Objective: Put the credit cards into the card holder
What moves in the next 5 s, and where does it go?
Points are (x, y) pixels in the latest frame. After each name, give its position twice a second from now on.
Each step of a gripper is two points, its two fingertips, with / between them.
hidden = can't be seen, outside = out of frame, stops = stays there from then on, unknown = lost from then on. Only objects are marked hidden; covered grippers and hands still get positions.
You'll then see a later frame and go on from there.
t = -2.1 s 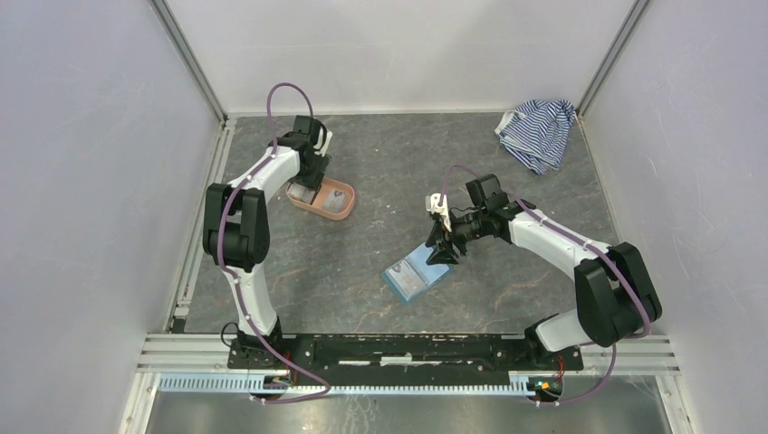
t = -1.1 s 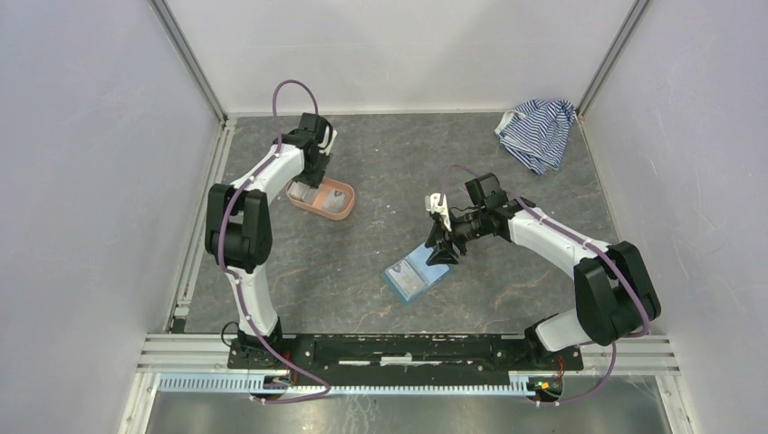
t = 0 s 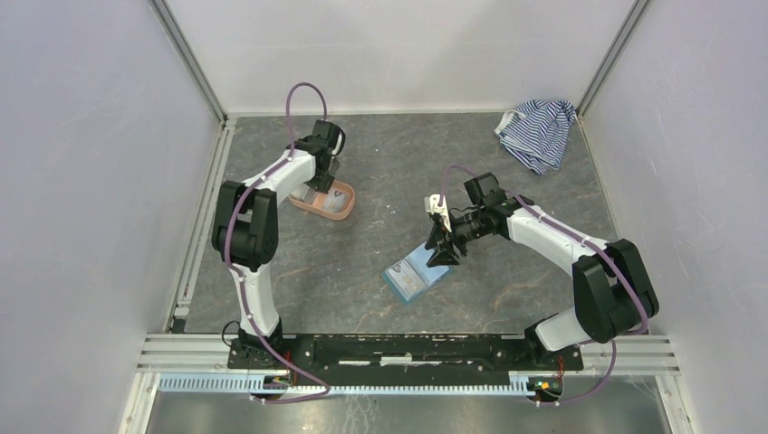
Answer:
silver credit card: (302, 191) (302, 191) (301, 191) (301, 191) (301, 191) (301, 191) hidden hidden hidden (328, 183) (374, 227)
robot's left gripper: (291, 178)/(315, 188) (292, 182)/(313, 191) (295, 182)/(310, 190) (292, 183)/(310, 191) (291, 178)/(308, 186) (298, 181)/(306, 185) (305, 185)/(305, 185) (309, 187)/(309, 187) (315, 189)/(315, 189) (328, 175)/(328, 175) (370, 225)/(370, 225)

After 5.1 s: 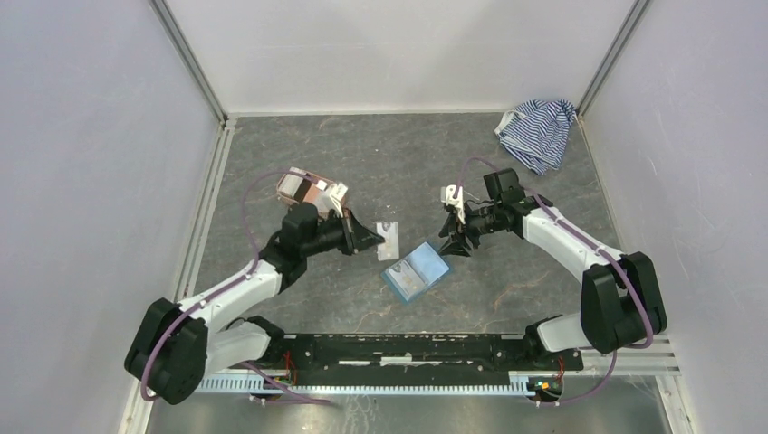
silver credit card: (388, 240) (403, 260) (409, 274) stops
robot's left gripper: (383, 238)/(383, 238) (401, 253)/(401, 253) (405, 271)/(405, 271) (407, 278)/(407, 278) (408, 280)/(408, 280) (408, 280)/(408, 280) (407, 281)/(407, 281) (405, 273)/(405, 273) stops
robot's right gripper: (438, 252)/(439, 236) (436, 252)/(438, 238) (429, 257)/(430, 253) stops

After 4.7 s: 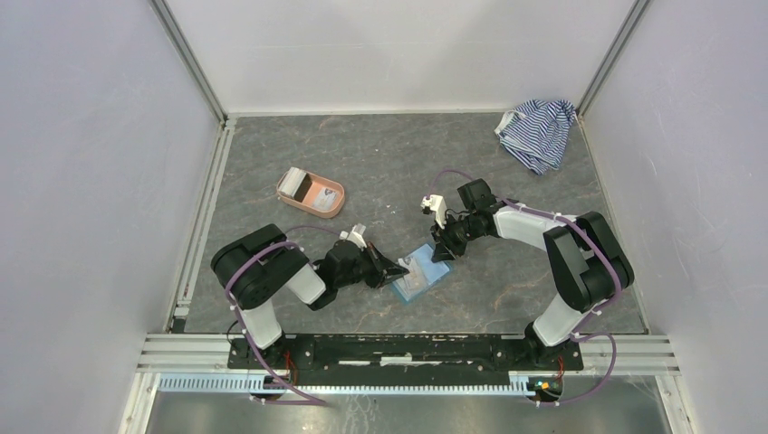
robot's right gripper: (433, 259)/(434, 255) (433, 259)/(434, 256) (433, 259)/(434, 255) (433, 259)/(434, 256) (432, 260)/(434, 256) (432, 259)/(434, 256) (432, 259)/(434, 256) (432, 259)/(434, 256) (432, 260)/(433, 256) (425, 258)/(426, 251) (419, 288)/(419, 288)

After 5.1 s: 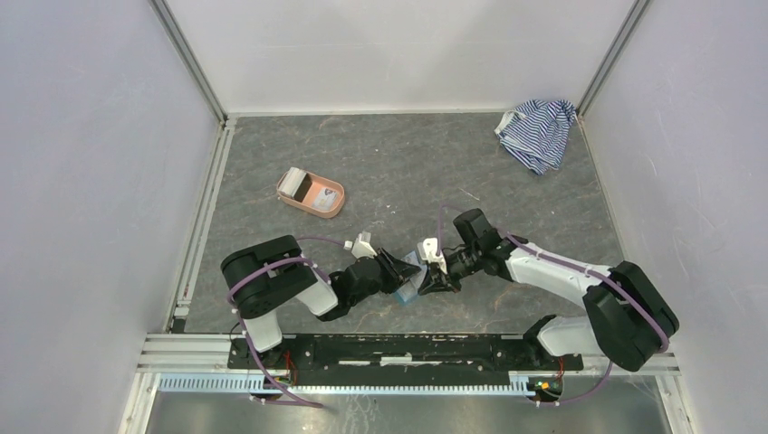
robot's right gripper: (418, 292)/(418, 292) (406, 288)/(406, 288) (409, 288)/(409, 288) (409, 285)/(409, 285) (409, 284)/(409, 284) (411, 281)/(411, 281) (417, 274)/(417, 274) (424, 260)/(424, 260) (425, 259)/(425, 259) (429, 255)/(430, 255) (431, 257)/(432, 254)

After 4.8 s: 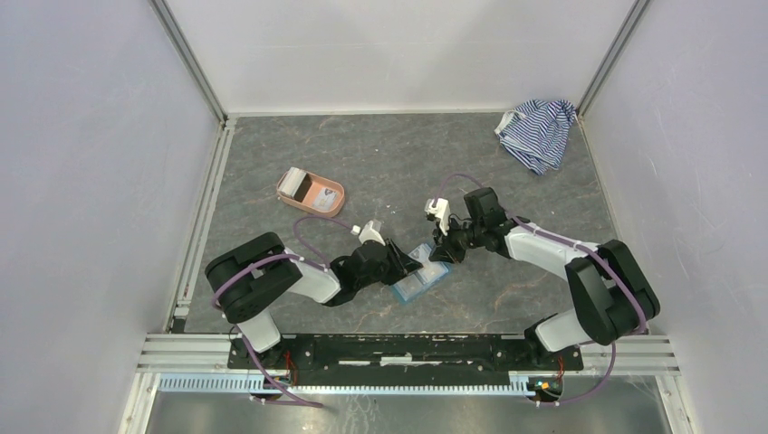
robot's left gripper: (416, 267)/(420, 264) (413, 266)/(418, 263) (409, 264)/(415, 261) (382, 255)/(399, 249) (355, 255)/(369, 249) (363, 267)/(380, 262) (377, 271)/(393, 266) (382, 268)/(397, 264) (397, 268)/(408, 264) (403, 271)/(414, 266) (404, 271)/(414, 265)
robot's right gripper: (430, 257)/(431, 255) (432, 257)/(433, 253) (430, 259)/(431, 256) (428, 262)/(430, 257) (430, 263)/(434, 257) (430, 263)/(435, 255) (429, 264)/(433, 257) (425, 264)/(428, 258) (422, 264)/(424, 259) stops

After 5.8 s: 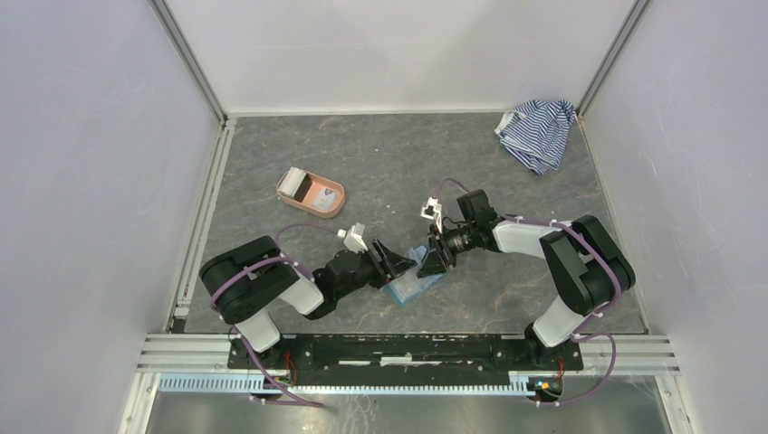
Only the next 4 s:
robot's left gripper: (405, 269)/(415, 262) (402, 268)/(414, 259) (404, 266)/(417, 257) (399, 266)/(411, 256) (397, 266)/(409, 257) (388, 267)/(400, 257) (371, 263)/(383, 253) (384, 271)/(393, 266) (395, 273)/(402, 270)
robot's right gripper: (417, 274)/(419, 269) (422, 268)/(422, 267) (419, 268)/(420, 264) (415, 277)/(416, 271) (413, 283)/(413, 275) (411, 289)/(411, 281) (411, 294)/(411, 290) (411, 286)/(411, 285) (422, 266)/(422, 265)

